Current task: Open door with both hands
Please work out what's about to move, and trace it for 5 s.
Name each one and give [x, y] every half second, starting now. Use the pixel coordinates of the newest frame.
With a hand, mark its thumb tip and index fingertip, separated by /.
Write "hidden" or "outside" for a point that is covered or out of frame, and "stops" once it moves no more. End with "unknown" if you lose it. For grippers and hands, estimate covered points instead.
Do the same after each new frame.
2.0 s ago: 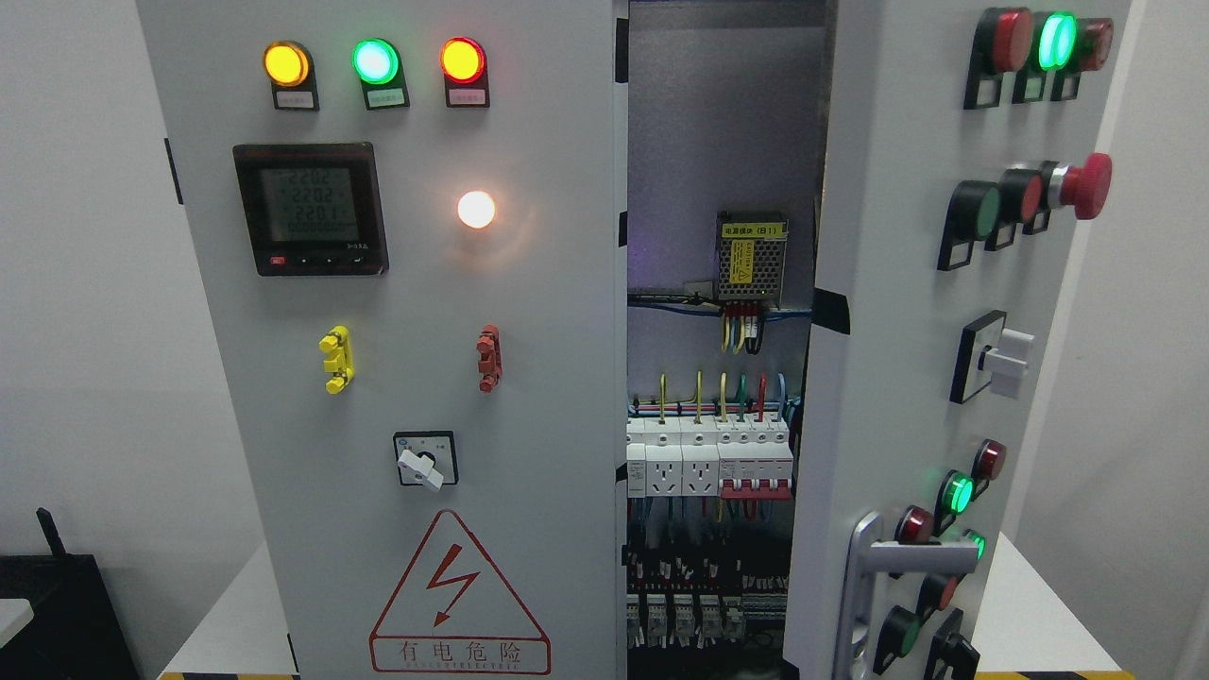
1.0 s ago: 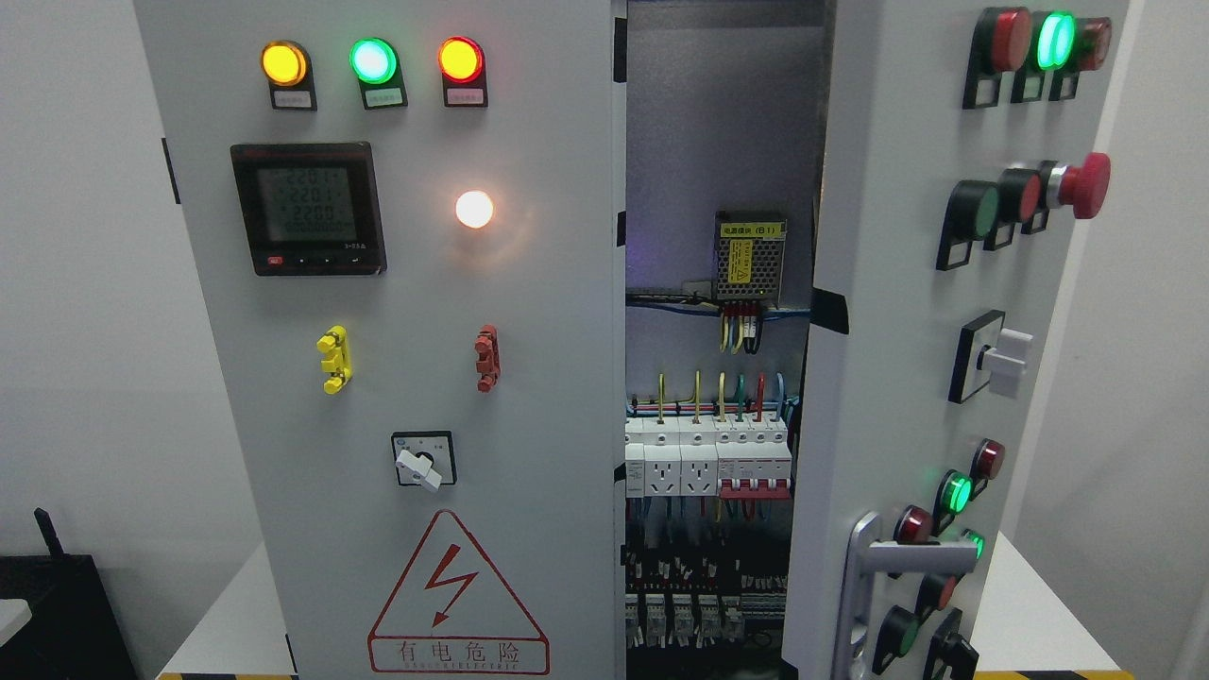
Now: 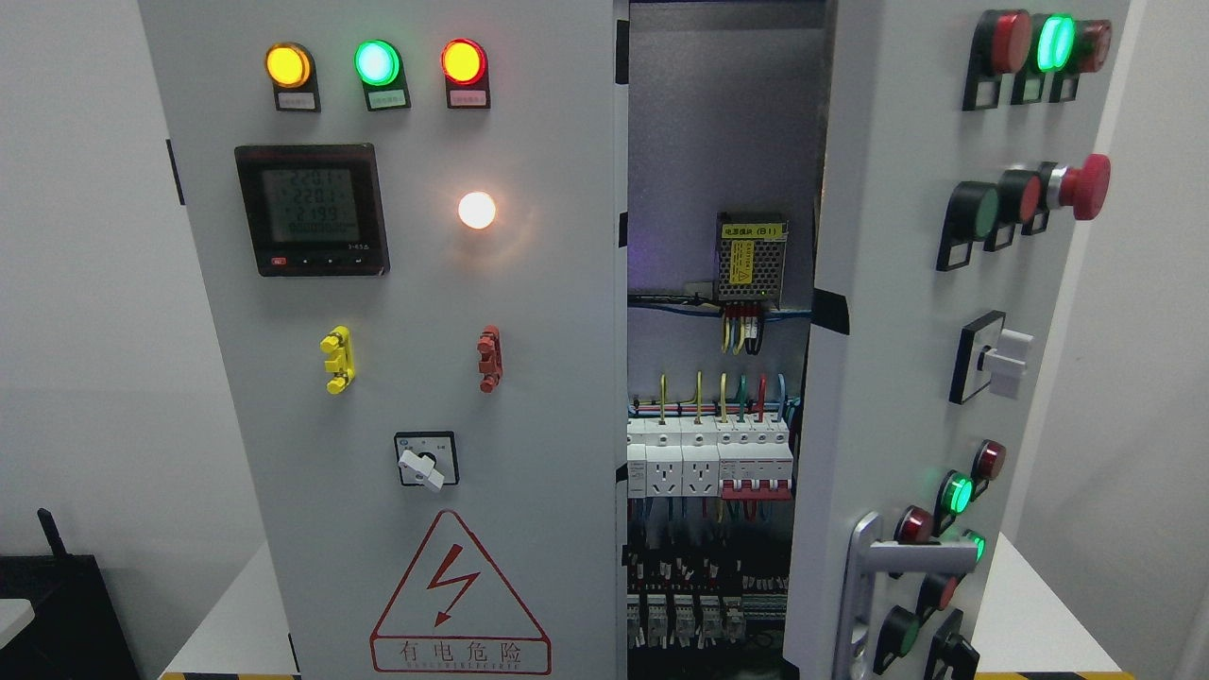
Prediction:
left hand: outside outside outside outside outside outside outside [109, 470]/[156, 477] [209, 411]/[253, 422] [253, 367]/[354, 399] [222, 326]/[472, 399]

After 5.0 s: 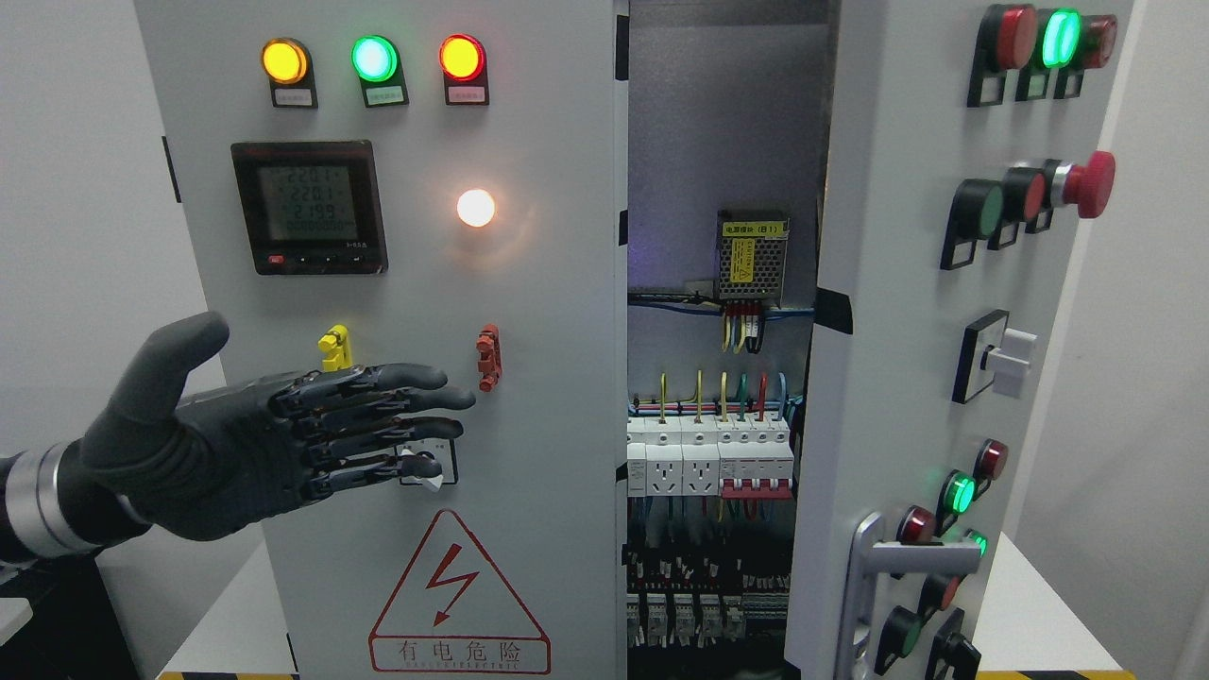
grey cabinet door with push buttons and handle: [943, 325] [943, 325] [943, 325] [943, 325] [960, 325] [990, 325] [1020, 325] [1050, 334] [1080, 344] [1093, 349] [1094, 351]
left hand: [221, 325]/[474, 399] [360, 282]/[550, 348] [466, 263]/[640, 338] [581, 212]/[753, 303] [680, 199]/[835, 298] [769, 212]/[895, 312] [859, 225]/[955, 327] [959, 243]/[1059, 355] [1060, 262]/[1162, 383] [1153, 277]/[1206, 398] [1207, 296]/[1207, 410]

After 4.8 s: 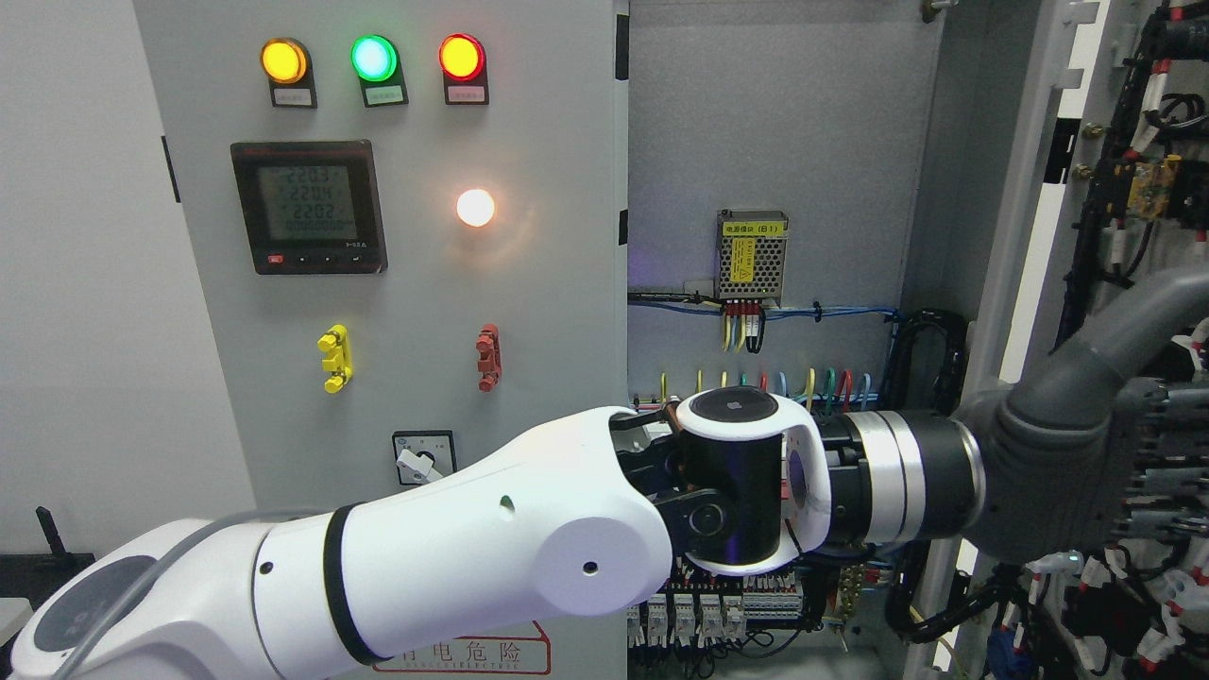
left hand: [1207, 283]/[1207, 400] [1207, 316]/[1207, 424] [1207, 348]/[1207, 448] [1207, 334]/[1207, 438] [1048, 354]/[1143, 454] [836, 413]/[961, 498] [678, 478]/[806, 550] [554, 627]/[663, 654] outside outside outside

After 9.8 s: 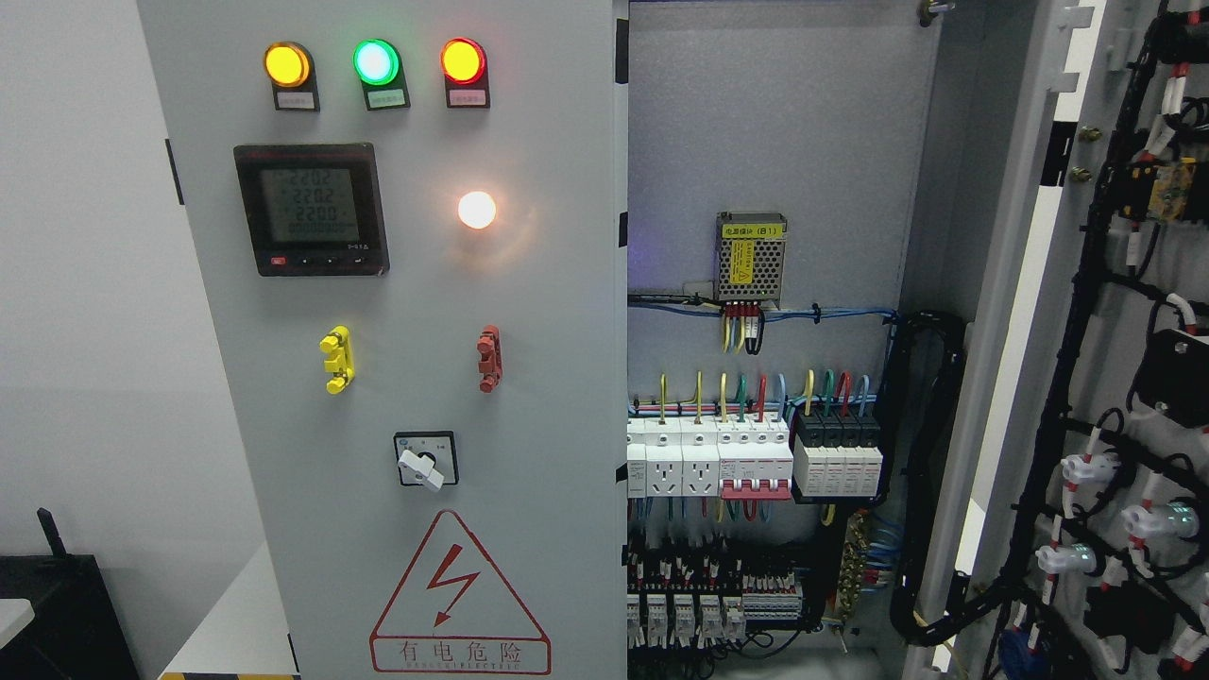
right hand: outside outside outside outside outside outside outside outside [671, 593]/[659, 631] [663, 573]/[649, 609] [654, 547]/[635, 580]

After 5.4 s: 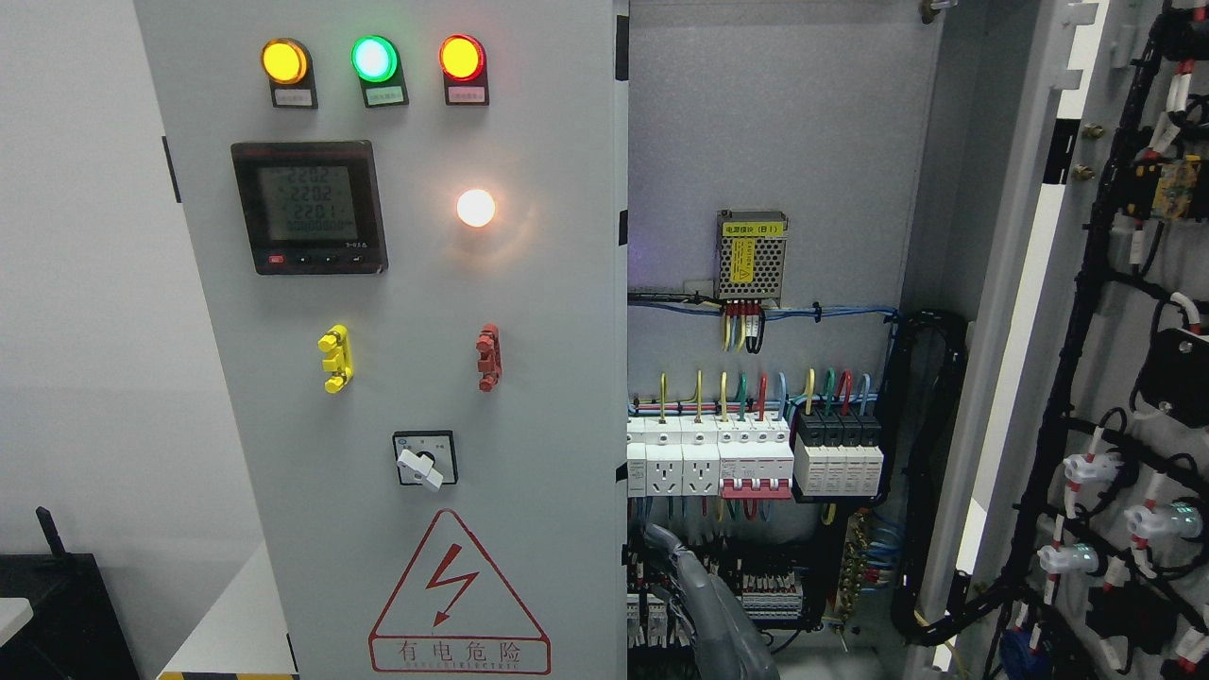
right hand: [646, 529]/[625, 561] [640, 523]/[622, 553] [648, 519]/[623, 548] [650, 517]/[623, 543] [652, 512]/[623, 538] [644, 510]/[620, 535] [635, 506]/[612, 531] [629, 505]/[607, 529] stops

